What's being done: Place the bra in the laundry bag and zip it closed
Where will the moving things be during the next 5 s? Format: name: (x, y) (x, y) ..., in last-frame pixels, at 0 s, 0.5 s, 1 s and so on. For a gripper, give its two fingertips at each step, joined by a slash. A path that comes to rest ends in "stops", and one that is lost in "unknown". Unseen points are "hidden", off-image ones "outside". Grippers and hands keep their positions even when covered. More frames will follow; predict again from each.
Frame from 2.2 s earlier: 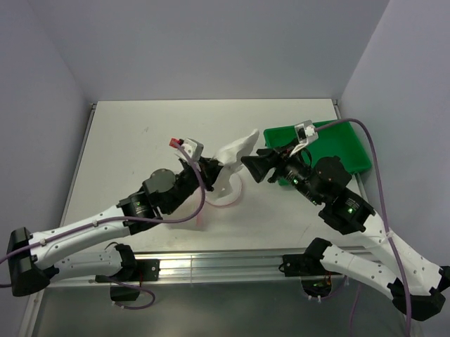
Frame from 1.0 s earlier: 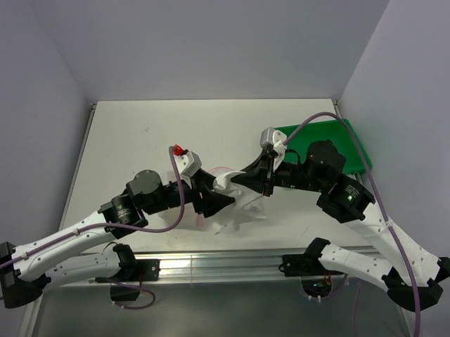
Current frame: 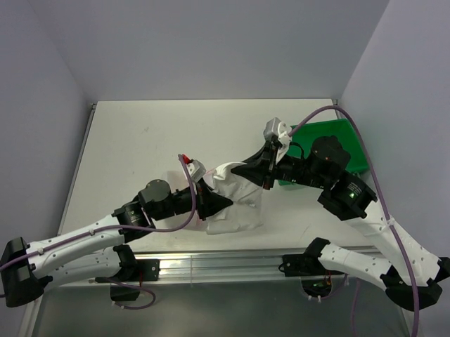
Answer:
white bra: (235, 201) (226, 201) (215, 191) (207, 190) (204, 193) (209, 200) (205, 201) (200, 205) (199, 205) (200, 206) (201, 209)
robot's left gripper: (232, 200)/(232, 200) (226, 188)/(226, 188) (219, 173)/(219, 173) (204, 168)/(204, 168) (206, 176)/(206, 176) (207, 181)/(207, 181) (209, 183)/(209, 183) (208, 186)/(208, 186) (196, 180)/(211, 191) (169, 180)/(184, 193) (194, 193)/(206, 206)
robot's right gripper: (232, 168)/(233, 167) (236, 192)/(237, 186) (236, 216)/(241, 195) (223, 187)/(239, 173) (216, 187)/(227, 169) (228, 187)/(242, 166) (218, 196)/(228, 175) (217, 210)/(221, 193) (221, 199)/(221, 199) (225, 201)/(225, 201) (224, 201)/(224, 201)

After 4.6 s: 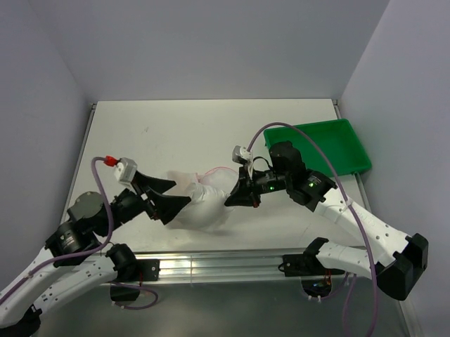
white bra: (200, 206) (201, 208) (202, 202) (205, 204) (207, 211) (211, 206) (230, 175) (256, 164) (263, 166) (254, 175) (232, 189)
white mesh laundry bag with pink trim: (199, 200) (199, 200) (199, 200) (199, 200) (199, 200) (199, 200) (199, 200) (199, 194) (199, 192) (202, 194) (211, 200)
robot's left gripper: (176, 183)/(190, 197) (198, 196)/(203, 203) (202, 196)/(202, 196) (212, 195)/(212, 195) (213, 195)/(213, 195) (206, 182)/(213, 190) (184, 183)/(194, 184) (191, 192)/(207, 196) (198, 195)/(201, 196) (205, 186)/(205, 186) (196, 181)/(196, 181)
robot's right gripper: (225, 202)/(225, 202) (225, 200)/(225, 200) (226, 204)/(228, 179) (216, 200)/(217, 176) (215, 214)/(214, 190) (216, 201)/(216, 201) (245, 173)/(246, 173) (265, 165)/(265, 164) (267, 170)/(267, 170) (261, 173)/(261, 173) (233, 188)/(234, 188)

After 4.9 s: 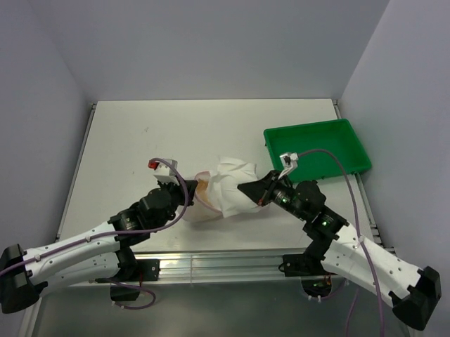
white bra: (234, 187) (215, 203) (204, 202) (206, 196) (204, 195) (205, 194) (205, 194) (205, 194) (209, 191) (208, 188) (218, 204)
white mesh laundry bag with pink trim: (210, 199) (219, 206) (214, 203) (215, 202) (215, 196) (215, 195) (215, 195) (215, 195) (222, 193) (233, 193) (240, 206)
robot's left gripper: (196, 181)/(196, 181) (198, 183)/(198, 183) (200, 186)/(200, 186) (203, 185)/(203, 185) (200, 190)/(200, 190) (197, 187)/(197, 187) (196, 186)/(196, 186) (197, 186)/(197, 186) (197, 186)/(197, 186) (196, 171)/(196, 171) (210, 192)/(210, 192)
robot's right gripper: (238, 186)/(239, 186) (213, 199)/(213, 199) (193, 198)/(194, 198) (203, 190)/(203, 190) (196, 185)/(208, 189) (206, 190)/(226, 192) (249, 209)/(263, 211) (253, 215)/(266, 219) (261, 209)/(261, 209) (276, 190)/(276, 190) (288, 203)/(288, 203)

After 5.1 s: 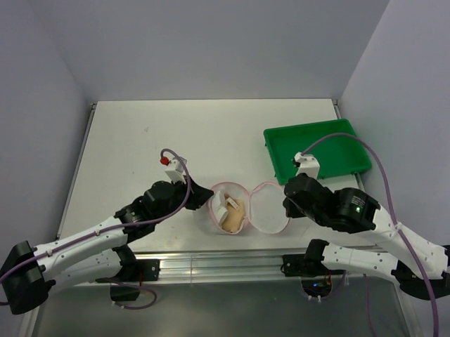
white mesh laundry bag with pink trim: (240, 209) (221, 208) (220, 205) (220, 203) (219, 200) (219, 197) (218, 195) (219, 196) stops
robot's left gripper: (212, 192)/(212, 192) (211, 190)/(211, 190) (208, 187)/(208, 187) (207, 184)/(207, 184) (207, 185)/(207, 185) (203, 182)/(209, 182) (182, 184)/(196, 184) (183, 201)/(192, 200) (198, 202)/(203, 201) (208, 195)/(208, 195) (212, 197)/(212, 197)
robot's right gripper: (285, 202)/(285, 202) (200, 181)/(214, 179) (240, 204)/(251, 203) (238, 208)/(248, 211) (233, 202)/(241, 204) (240, 200)/(240, 200) (242, 199)/(242, 199) (244, 198)/(244, 198) (243, 198)/(243, 198) (241, 198)/(248, 202) (238, 203)/(250, 207)

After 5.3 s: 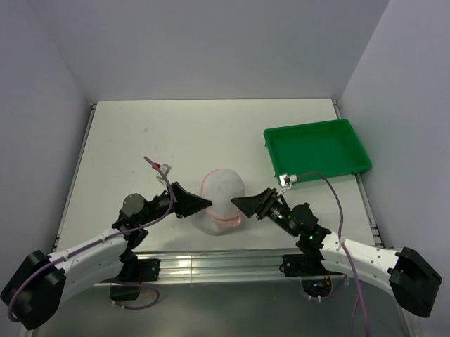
white bra: (219, 207) (220, 207) (241, 220) (238, 220) (234, 216) (232, 213) (233, 212) (220, 196) (220, 197) (222, 194) (223, 192)
white mesh laundry bag with pink trim: (220, 201) (221, 201) (241, 199) (241, 206) (241, 201) (240, 198) (240, 199) (226, 193) (224, 199) (227, 198) (229, 196)
robot's left gripper: (211, 202)/(211, 202) (209, 202)/(209, 202) (217, 175)/(217, 175) (189, 179)/(202, 178) (193, 223)/(200, 221) (204, 212)/(215, 209) (221, 198)/(221, 198) (202, 177)/(202, 177) (210, 174)/(213, 174) (188, 167)/(204, 168) (218, 237)/(225, 240)
robot's right gripper: (233, 198)/(240, 198) (235, 197)/(237, 196) (245, 188)/(245, 188) (238, 192)/(238, 192) (238, 184)/(238, 184) (240, 184)/(240, 184) (239, 186)/(240, 186) (240, 190)/(240, 190) (229, 210)/(229, 210) (234, 204)/(234, 204) (237, 202)/(237, 202)

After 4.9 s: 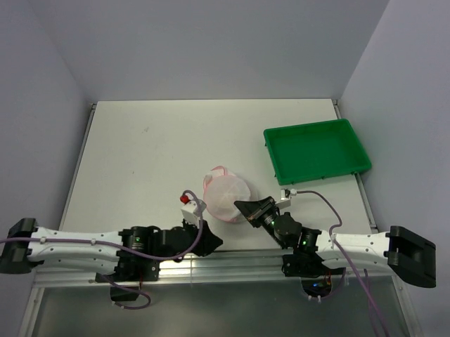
robot's left gripper: (217, 237)/(222, 239) (226, 225)/(237, 228) (232, 219)/(241, 221) (236, 218)/(241, 219) (240, 215)/(241, 215) (236, 215)/(236, 215) (214, 217)/(214, 217) (216, 219)/(216, 219) (213, 217)/(213, 217) (223, 215)/(223, 215) (223, 220)/(223, 220)
robot's right gripper: (236, 202)/(236, 202) (237, 202)/(237, 202) (237, 201)/(237, 201) (238, 200)/(238, 200) (239, 198)/(239, 198) (240, 200)/(240, 200) (238, 195)/(238, 195) (233, 196)/(234, 196) (230, 196)/(243, 200) (225, 215)/(236, 218) (232, 206)/(232, 206)

